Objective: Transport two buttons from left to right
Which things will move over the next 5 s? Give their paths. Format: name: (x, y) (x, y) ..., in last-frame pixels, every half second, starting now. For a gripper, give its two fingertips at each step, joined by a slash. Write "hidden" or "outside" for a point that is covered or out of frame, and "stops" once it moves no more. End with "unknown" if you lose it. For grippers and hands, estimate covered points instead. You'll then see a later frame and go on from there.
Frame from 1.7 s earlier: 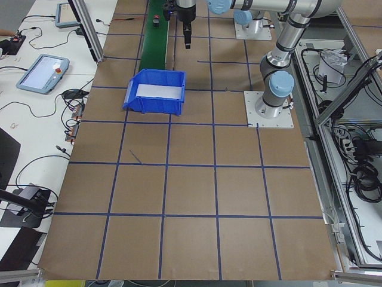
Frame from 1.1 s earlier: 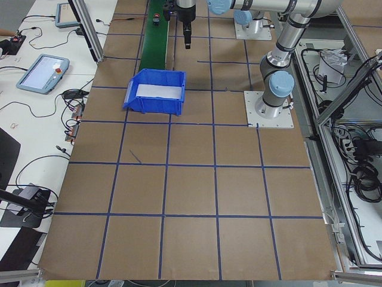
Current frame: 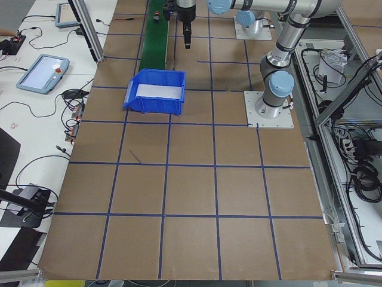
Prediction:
red-capped black push button: (156, 17) (157, 16) (157, 15) (157, 14) (157, 13) (157, 11) (157, 10) (157, 9) (158, 8) stops
robot's right gripper: outside outside outside outside (156, 2)/outside (157, 6)/(146, 1) (160, 8)/(149, 3) (160, 8)/(150, 4) (159, 9)/(152, 6) (157, 4)/(154, 3) outside

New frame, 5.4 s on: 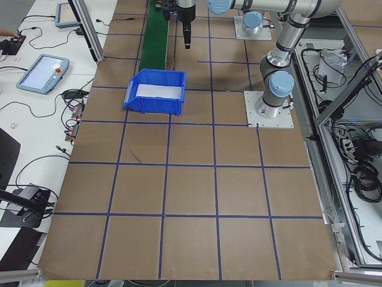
robot's right gripper: outside outside (160, 1)/outside (161, 2)/outside (162, 1)/outside outside outside outside outside outside outside

